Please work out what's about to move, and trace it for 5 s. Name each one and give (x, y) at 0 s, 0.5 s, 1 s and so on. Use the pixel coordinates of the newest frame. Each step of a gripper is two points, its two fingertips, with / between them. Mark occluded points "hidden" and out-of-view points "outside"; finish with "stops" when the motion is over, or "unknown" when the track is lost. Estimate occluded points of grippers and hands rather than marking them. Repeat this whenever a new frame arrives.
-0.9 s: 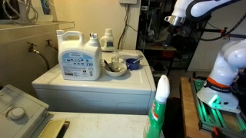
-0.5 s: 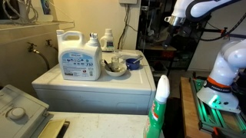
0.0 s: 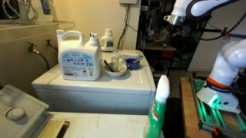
black utensil: (109, 66) (109, 66) (109, 66) (109, 66) (109, 66) (109, 66) (109, 66) (109, 66) (109, 66) (109, 65) (110, 60)
gripper: (166, 45)/(164, 49) (151, 39)/(146, 42) (135, 43)/(127, 46) (132, 42)/(125, 44) (128, 43)/(120, 44) (116, 53)/(108, 54) (112, 55)/(105, 57) (112, 58)/(105, 59) (110, 60)/(105, 61) (110, 62)/(106, 63) (108, 63)/(107, 64)

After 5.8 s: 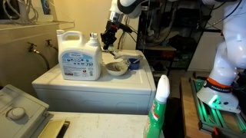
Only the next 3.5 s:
black utensil: (111, 53) (115, 49) (123, 51) (129, 56) (131, 58) (131, 58) (132, 58) (134, 60)
clear glass jar: (123, 65) (118, 67) stops
gripper: (106, 50)/(105, 49) (109, 44)/(107, 43) (119, 48)/(118, 48) (124, 54)/(123, 55) (125, 55)/(124, 56) (126, 56)/(125, 57) (126, 56)/(125, 57) (128, 58)/(128, 59)

